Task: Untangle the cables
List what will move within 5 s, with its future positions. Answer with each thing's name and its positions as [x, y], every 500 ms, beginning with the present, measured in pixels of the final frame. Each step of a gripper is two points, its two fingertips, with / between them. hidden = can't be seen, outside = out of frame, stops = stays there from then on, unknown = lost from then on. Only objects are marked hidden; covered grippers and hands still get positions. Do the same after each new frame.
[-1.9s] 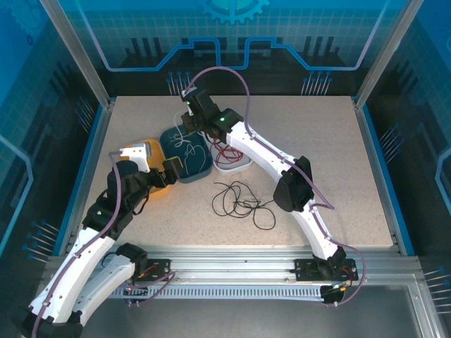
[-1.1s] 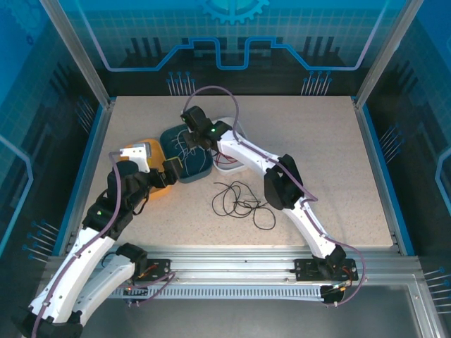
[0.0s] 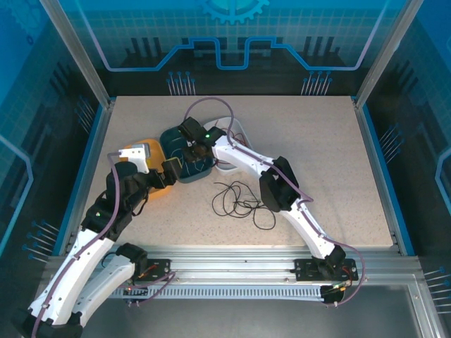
robot's left gripper: [150, 161]/[175, 159] [153, 162]/[178, 161] [173, 169]/[196, 169] [179, 169]/[201, 168] stops
robot's right gripper: [189, 157]/[195, 155] [206, 153]/[215, 150] [262, 173]/[272, 173] [267, 189]/[275, 190] [249, 189]/[256, 189] [247, 196]/[254, 195] [253, 190]/[262, 189] [250, 193]/[260, 194] [249, 197]/[259, 198] [254, 196]/[254, 196] [256, 175]/[256, 175]

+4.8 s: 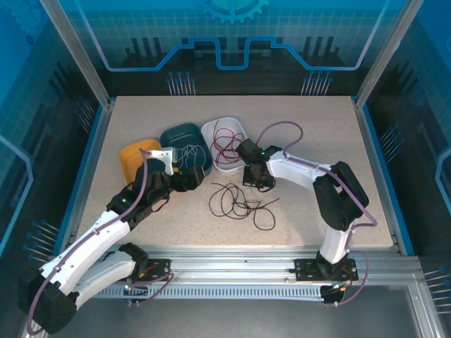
white cable: [244, 191] [246, 183] [245, 178] [244, 176] [244, 168] [244, 143] [237, 123] [203, 119] [189, 104] [184, 111] [187, 129]
robot's left gripper: [178, 170]/[200, 169] [193, 169]/[213, 174] [229, 179]/[241, 188] [246, 177]/[250, 179] [246, 162]/[246, 162] [242, 147]/[242, 147] [227, 119]/[227, 119] [208, 102]/[208, 102] [181, 88]/[181, 88] [182, 102]/[182, 102] [187, 120]/[187, 120]
robot's right gripper: [256, 184]/[256, 184] [257, 164]/[257, 164] [257, 153]/[257, 153] [256, 152]/[256, 152] [264, 148]/[269, 149] [279, 150]/[296, 153] [278, 159]/[295, 163] [270, 161]/[293, 165] [272, 161]/[297, 166] stops

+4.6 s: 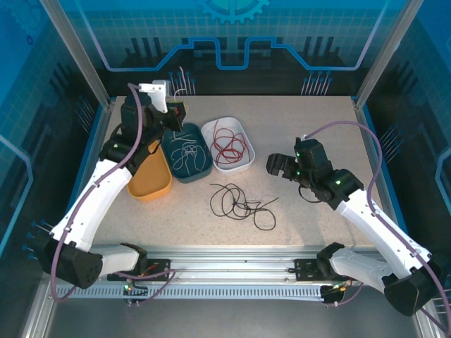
white cable: [183, 114] [188, 132] [192, 146] stops
robot's left gripper: [182, 104]/[182, 104] [187, 125]/[187, 125] [189, 155]/[189, 155] [188, 166]/[191, 166] [181, 166]/[197, 167] [187, 167]/[210, 169] [199, 206]/[220, 205] [206, 205]/[220, 204] [210, 205]/[216, 204] [213, 205]/[213, 205] [211, 199]/[211, 199]
robot's right gripper: [273, 161]/[298, 166] [272, 161]/[297, 167] [272, 161]/[297, 167] [272, 161]/[297, 168] [272, 162]/[297, 168] [272, 167]/[298, 172] [259, 186]/[286, 187] [247, 198]/[273, 198] [237, 204]/[263, 203] [243, 206]/[269, 207] [257, 207]/[279, 209]

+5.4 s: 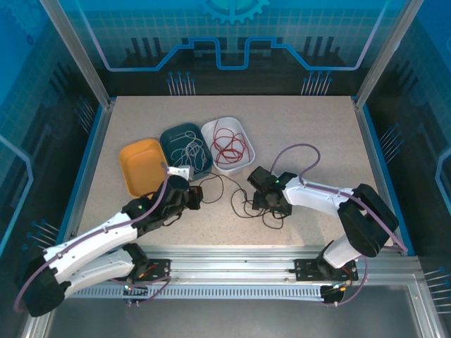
black cable: [216, 187] [180, 168] [153, 155] [147, 162] [148, 171] stops
robot's left gripper: [200, 190]/[200, 190] [175, 167]/[175, 167] [143, 155]/[143, 155] [135, 160]/[135, 160] [139, 170]/[139, 170] [136, 173]/[144, 167] [129, 167]/[148, 154] [159, 164]/[180, 158] [188, 170]/[209, 171] [195, 174]/[216, 175] [193, 174]/[214, 175]
robot's right gripper: [261, 205]/[282, 208] [262, 205]/[283, 208] [261, 204]/[282, 207] [261, 203]/[282, 207] [260, 203]/[281, 207] [259, 202]/[280, 206] [257, 195]/[278, 199] [263, 194]/[281, 197] [267, 201]/[284, 198] [265, 203]/[276, 199] [266, 194]/[267, 193]

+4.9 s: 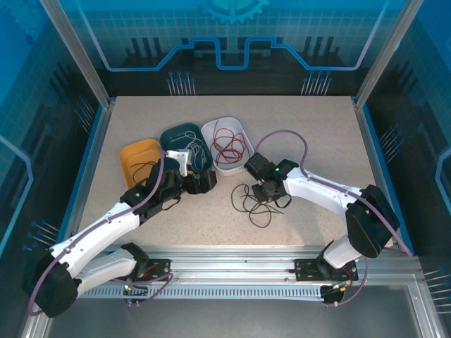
black cable: [261, 211] [259, 204] [258, 200] [259, 199] [257, 196] [253, 195] [247, 194] [233, 192] [215, 184] [181, 168] [155, 156]
black cable: [252, 199] [256, 191] [260, 186] [263, 184] [262, 180] [261, 181] [263, 180] [279, 173] [289, 174] [287, 177] [285, 177]
robot's left gripper: [193, 174]/[215, 175] [200, 180]/[221, 182] [220, 186]/[235, 194] [235, 190]/[244, 199] [243, 190]/[249, 198] [244, 188]/[250, 196] [248, 186]/[248, 186] [229, 191]/[229, 191] [209, 185]/[210, 185] [172, 162]/[172, 162] [151, 157]/[151, 157]
robot's right gripper: [265, 196]/[267, 195] [269, 186]/[269, 186] [270, 187]/[271, 187] [272, 183]/[273, 183] [274, 180]/[275, 180] [270, 179]/[271, 179] [270, 179]/[270, 179] [293, 168]/[293, 168] [305, 173]/[305, 173] [303, 174]/[303, 174] [301, 174]/[301, 174]

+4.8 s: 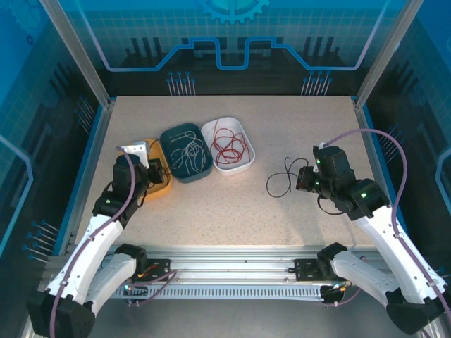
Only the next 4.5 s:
black cable: [159, 159] [148, 152] [144, 155] [144, 164] [145, 171] stops
black cable: [286, 177] [283, 178] [281, 178] [281, 179] [280, 179] [279, 179] [270, 178] [258, 177] [248, 177] [240, 177]
robot's left gripper: [157, 160]/[157, 160] [143, 150]/[143, 150] [139, 155]/[140, 155] [142, 167]/[142, 167] [139, 169]/[145, 165] [135, 164]/[146, 156] [172, 160]/[184, 156] [224, 175]/[234, 177] [235, 177]/[238, 177] [225, 171]/[225, 171]
robot's right gripper: [302, 174]/[302, 174] [299, 174]/[299, 174] [296, 175]/[296, 175] [296, 175]/[296, 175] [296, 175]/[296, 175] [295, 176]/[295, 176] [288, 175]/[288, 175] [269, 170]/[269, 170] [264, 169]/[264, 169] [279, 172]/[283, 173]

